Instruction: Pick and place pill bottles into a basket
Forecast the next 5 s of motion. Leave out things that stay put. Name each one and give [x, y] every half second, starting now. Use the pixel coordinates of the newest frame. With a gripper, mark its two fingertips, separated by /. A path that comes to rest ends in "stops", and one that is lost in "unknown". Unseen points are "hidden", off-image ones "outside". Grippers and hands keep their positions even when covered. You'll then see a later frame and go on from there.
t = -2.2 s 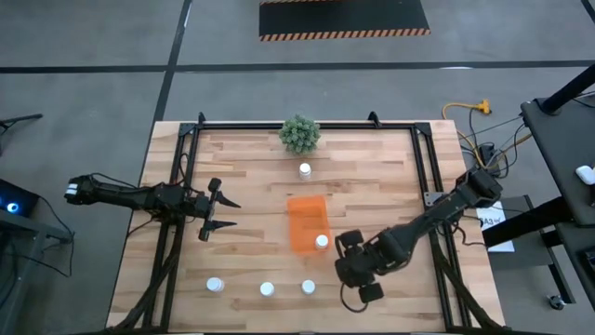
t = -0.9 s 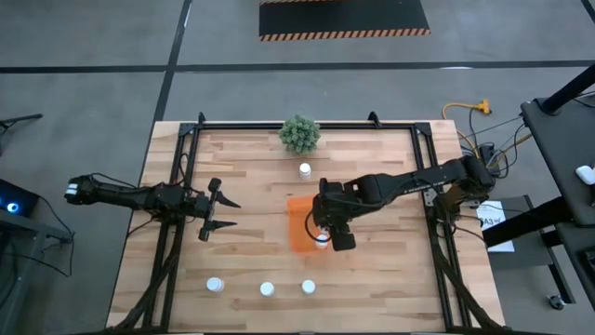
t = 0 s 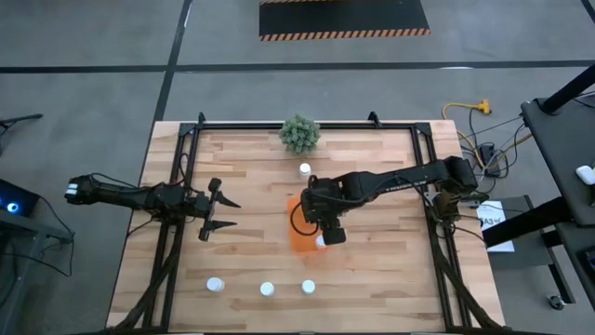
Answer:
robot's right gripper: [318, 223]/[316, 213] [318, 224]/[316, 215] [320, 224]/[318, 215] [321, 227]/[319, 218] [321, 229]/[318, 218] [320, 229]/[317, 218] [311, 216]/[311, 204] [304, 182]/[309, 173] [304, 171]/[309, 163] [292, 180]/[296, 171] [303, 165]/[310, 157]

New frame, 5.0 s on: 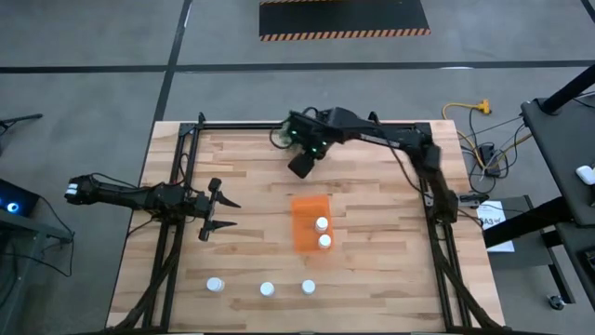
robot's right gripper: [303, 165]/[310, 157] [311, 160]/[319, 153] [302, 157]/[310, 150] [298, 161]/[306, 154] [300, 165]/[308, 158] [299, 168]/[306, 161] [300, 171]/[307, 164] [300, 172]/[307, 165] [301, 171]/[306, 166] [300, 172]/[305, 165] [304, 182]/[308, 175]

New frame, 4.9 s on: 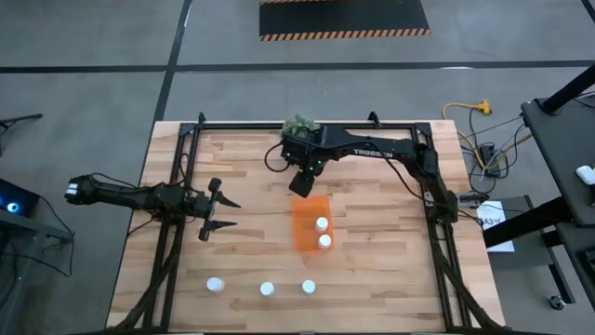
robot's right gripper: [302, 179]/[306, 172] [306, 197]/[309, 189] [309, 208]/[311, 199] [321, 206]/[324, 198] [319, 209]/[321, 201] [318, 212]/[320, 204] [318, 213]/[320, 201] [320, 210]/[322, 199] [315, 210]/[319, 199] [310, 227]/[308, 214] [340, 213]/[338, 199]

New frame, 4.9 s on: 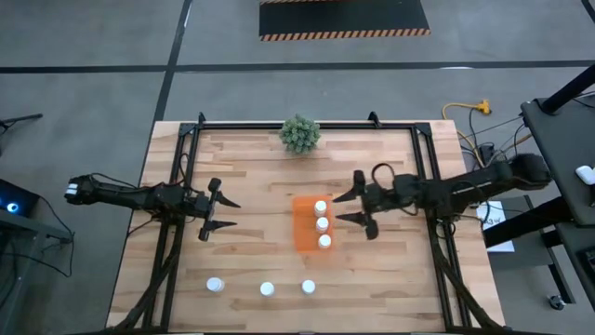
robot's left gripper: [240, 208]/[237, 223] [240, 208]/[237, 223] [240, 208]/[237, 223] [240, 208]/[237, 223] [240, 208]/[237, 223] [240, 208]/[237, 223] [240, 208]/[237, 223] [235, 199]/[232, 215] [223, 192]/[219, 208] [223, 192]/[217, 207] [204, 208]/[191, 223]
robot's right gripper: [335, 215]/[332, 201] [365, 208]/[361, 194] [382, 205]/[378, 190] [394, 204]/[390, 189] [379, 204]/[378, 190] [376, 205]/[376, 192] stops

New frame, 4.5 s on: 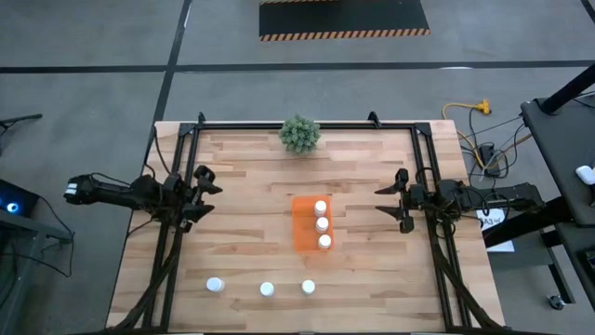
robot's left gripper: [223, 192]/[217, 207] [204, 208]/[191, 223] [224, 248]/[206, 261] [267, 255]/[260, 268] [244, 267]/[245, 277] [248, 283]/[246, 292] [226, 267]/[237, 276] [185, 295]/[200, 302] [199, 292]/[214, 298] [205, 299]/[220, 305] [205, 288]/[220, 293]

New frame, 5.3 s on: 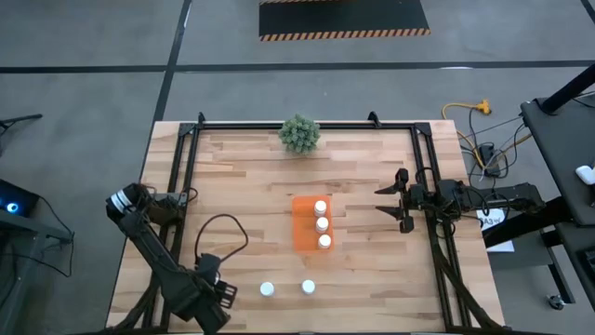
robot's left gripper: [202, 284]/[217, 290] [204, 285]/[218, 291] [208, 287]/[222, 293] [208, 285]/[221, 291] [209, 284]/[222, 290] [213, 287]/[221, 291] [220, 270]/[228, 274] [246, 238]/[254, 243] [269, 217]/[275, 224] [293, 202]/[298, 209] [301, 192]/[306, 199]

